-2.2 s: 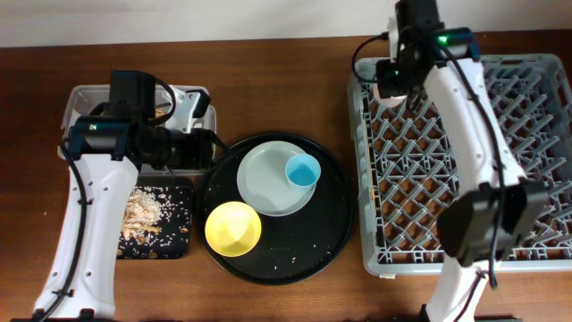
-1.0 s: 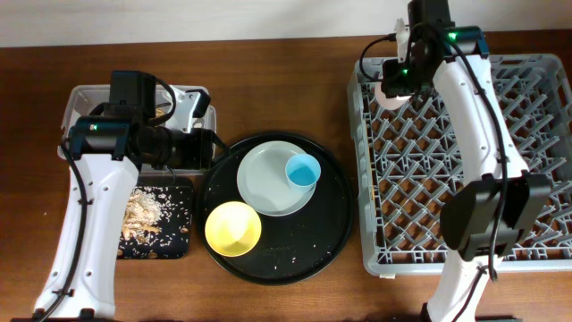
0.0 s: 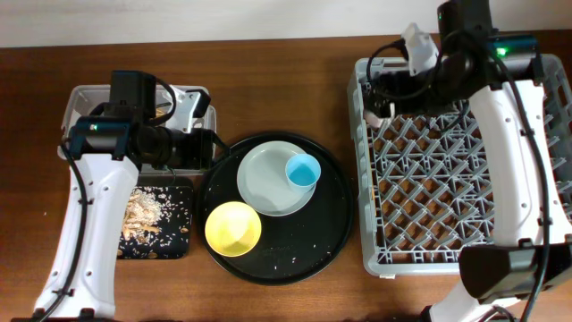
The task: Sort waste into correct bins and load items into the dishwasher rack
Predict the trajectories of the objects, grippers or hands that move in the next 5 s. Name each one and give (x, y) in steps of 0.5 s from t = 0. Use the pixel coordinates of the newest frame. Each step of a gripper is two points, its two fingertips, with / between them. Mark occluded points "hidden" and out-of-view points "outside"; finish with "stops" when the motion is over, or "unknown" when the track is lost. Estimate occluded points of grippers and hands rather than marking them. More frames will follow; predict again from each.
blue cup: (302, 172) (302, 172) (299, 169) (282, 143) (270, 123) (281, 123) (291, 124) (299, 121) (307, 115) (333, 122) (372, 138)
robot's left gripper: (213, 152)/(229, 152) (274, 160)/(294, 160) (286, 174)/(287, 174) (263, 147)/(263, 147) (269, 121)/(269, 121) (286, 122)/(286, 122) (285, 115)/(285, 115) (284, 114)/(284, 115) (290, 130)/(295, 136) (233, 124)/(247, 125) (228, 133)/(243, 133)
robot's right gripper: (366, 107)/(405, 105) (364, 117)/(405, 116) (364, 117)/(405, 116) (362, 115)/(403, 117) (311, 150)/(315, 126) (310, 139)/(306, 123) (310, 141)/(307, 126) (303, 141)/(301, 129) (309, 134)/(309, 121) (358, 128)/(374, 124) (389, 137)/(411, 137)

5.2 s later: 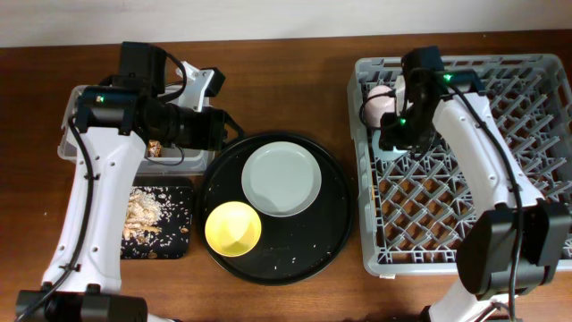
yellow bowl: (232, 229) (232, 229) (232, 229) (235, 227) (238, 226) (260, 220) (343, 184) (400, 167) (424, 170) (428, 185) (425, 193)
robot's left gripper: (228, 133)/(243, 134) (198, 122)/(214, 120) (65, 162)/(98, 131) stops
robot's right gripper: (382, 146)/(406, 146) (335, 151)/(363, 146) (211, 254)/(227, 228) (221, 254)/(230, 237) (230, 256)/(237, 245) (229, 255)/(229, 255) (344, 188)/(344, 188) (394, 167)/(394, 167) (443, 160)/(443, 162) (475, 162)/(475, 167) (333, 152)/(342, 150)

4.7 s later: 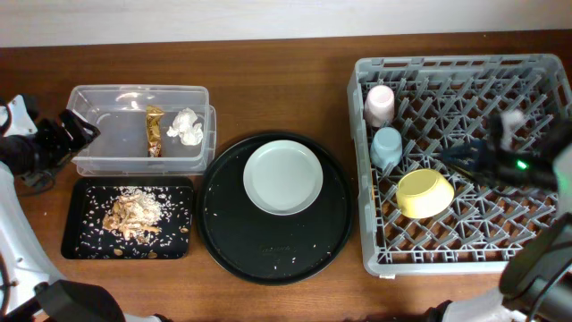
pale grey plate: (282, 177) (282, 177) (282, 177) (282, 177) (322, 163) (371, 145) (420, 127) stops
robot's right gripper: (432, 151)/(434, 155) (283, 170)/(294, 164) (243, 199)/(254, 192) (250, 198)/(250, 198) (291, 157)/(291, 157) (415, 107)/(415, 107) (443, 100)/(461, 111) (492, 99)/(535, 113) (492, 100)/(536, 114) (407, 186)/(467, 142) (420, 195)/(479, 186)

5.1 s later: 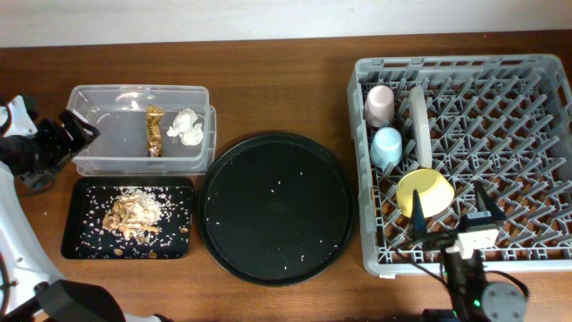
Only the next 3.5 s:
robot's left gripper: (64, 163)/(98, 132) (64, 163)/(98, 132) (64, 163)/(98, 132) (67, 162)/(101, 131) (188, 158)/(234, 161) (184, 187)/(228, 202) (146, 206)/(195, 205) (143, 204)/(192, 205)
robot's right gripper: (415, 191)/(470, 183) (400, 199)/(447, 190) stops

